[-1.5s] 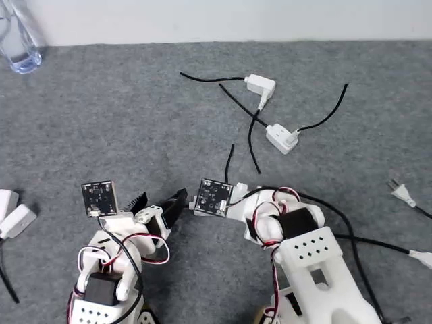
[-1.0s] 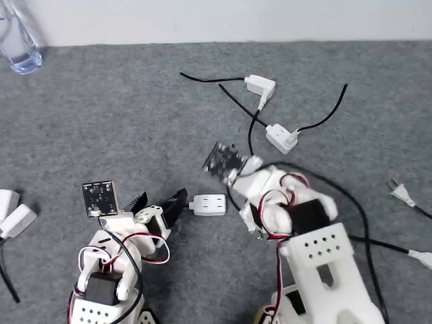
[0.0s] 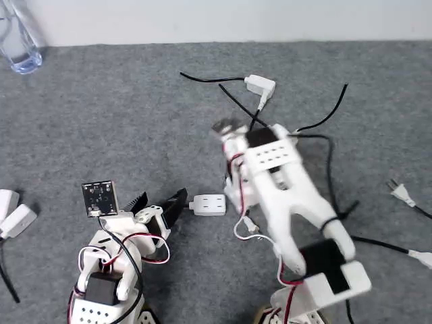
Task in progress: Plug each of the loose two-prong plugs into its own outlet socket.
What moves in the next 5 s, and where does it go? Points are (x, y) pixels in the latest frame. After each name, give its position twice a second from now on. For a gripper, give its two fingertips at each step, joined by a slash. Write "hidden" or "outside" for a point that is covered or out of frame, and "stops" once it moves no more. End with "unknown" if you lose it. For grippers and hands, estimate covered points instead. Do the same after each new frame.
white two-prong plug with black cord: (240, 201) (243, 199) (247, 197) (263, 189) (279, 185) (279, 196) (285, 195) (293, 190) (298, 187) stops
right gripper: (236, 211)/(257, 202) (243, 211)/(259, 204) (249, 211)/(262, 205) (267, 205)/(277, 202) (275, 206)/(285, 207) (272, 215)/(283, 217) (278, 210)/(289, 214) (287, 200)/(296, 208) (292, 201)/(310, 200) (292, 218)/(336, 190) (292, 235)/(361, 180)

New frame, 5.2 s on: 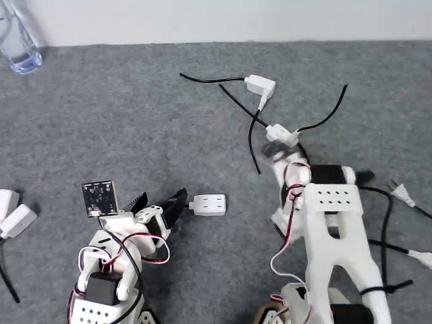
white two-prong plug with black cord: (298, 190) (298, 190) (298, 190) (298, 190) (298, 190) hidden hidden hidden hidden hidden (287, 203)
right gripper: (292, 242)/(371, 176) (297, 251)/(359, 186) (302, 260)/(348, 196) (302, 240)/(331, 199) (296, 226)/(304, 199) (293, 224)/(297, 199) (291, 221)/(290, 199) (289, 220)/(284, 200) (287, 225)/(282, 205) (285, 229)/(279, 211) (285, 236)/(279, 218)

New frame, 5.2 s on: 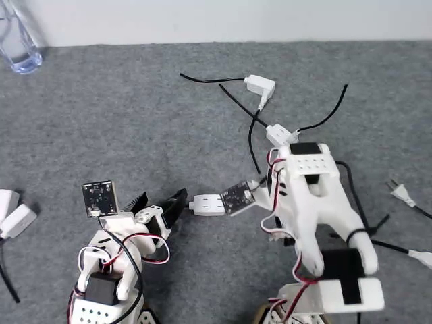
white two-prong plug with black cord: (288, 207) (288, 207) (288, 207) (288, 208) (289, 210) (290, 211) (291, 211) (291, 211) (291, 211) (289, 212) (284, 215)
right gripper: (289, 244)/(281, 224) (296, 250)/(287, 225) (289, 243)/(278, 223) (291, 247)/(280, 226) (294, 251)/(282, 230) (297, 253)/(283, 233) (304, 246)/(287, 233) (315, 237)/(300, 227) (315, 241)/(299, 232) (310, 245)/(293, 237) (297, 248)/(281, 241)

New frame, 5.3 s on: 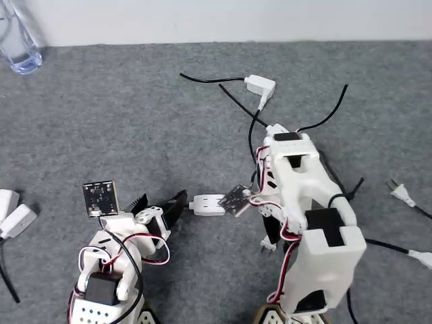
white two-prong plug with black cord: (279, 216) (281, 216) (282, 216) (283, 216) (286, 216) (288, 215) (289, 215) (289, 215) (289, 215) hidden hidden
right gripper: (289, 250)/(273, 243) (288, 246)/(272, 239) (287, 243)/(270, 235) (286, 240)/(270, 232) (288, 239)/(273, 230) (289, 238)/(276, 229) (295, 232)/(283, 218) (309, 246)/(300, 238) (304, 259)/(297, 253) (289, 265)/(282, 258) (280, 255)/(271, 248)

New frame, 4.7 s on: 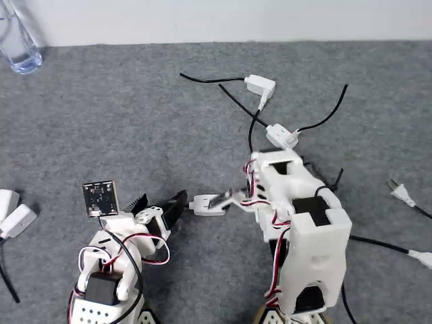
white two-prong plug with black cord: hidden hidden hidden (297, 191) (295, 198) (293, 199) (291, 200) (288, 200) (288, 200) (290, 201) (291, 205)
left gripper: (146, 194)/(186, 190) (146, 194)/(186, 190) (146, 194)/(186, 190) (155, 201)/(194, 199) (157, 202)/(196, 201) stops
right gripper: (282, 266)/(275, 259) (278, 248)/(269, 240) (275, 229)/(264, 221) (258, 213)/(251, 206) (282, 205)/(275, 198) (288, 214)/(280, 204) (287, 226)/(278, 213) (280, 221)/(272, 209) (281, 218)/(272, 206) (284, 216)/(274, 205) (287, 218)/(278, 209)

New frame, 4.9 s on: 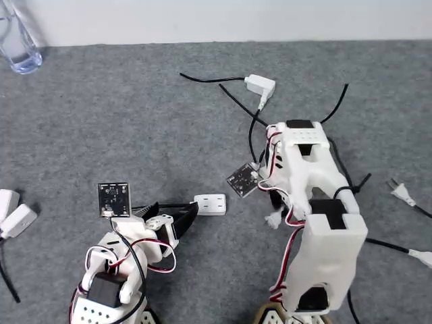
white two-prong plug with black cord: (291, 204) (293, 208) (284, 195) (279, 190) (278, 195) (278, 195) (277, 196) (276, 185) hidden (273, 180) (273, 179)
right gripper: (286, 217)/(277, 208) (288, 221)/(281, 214) (276, 206)/(273, 196) (269, 199)/(267, 189) (270, 206)/(268, 195) (270, 209)/(268, 198) (264, 214)/(262, 203) (261, 201)/(259, 191) (262, 196)/(261, 186) (262, 191)/(261, 181) (262, 190)/(261, 180)

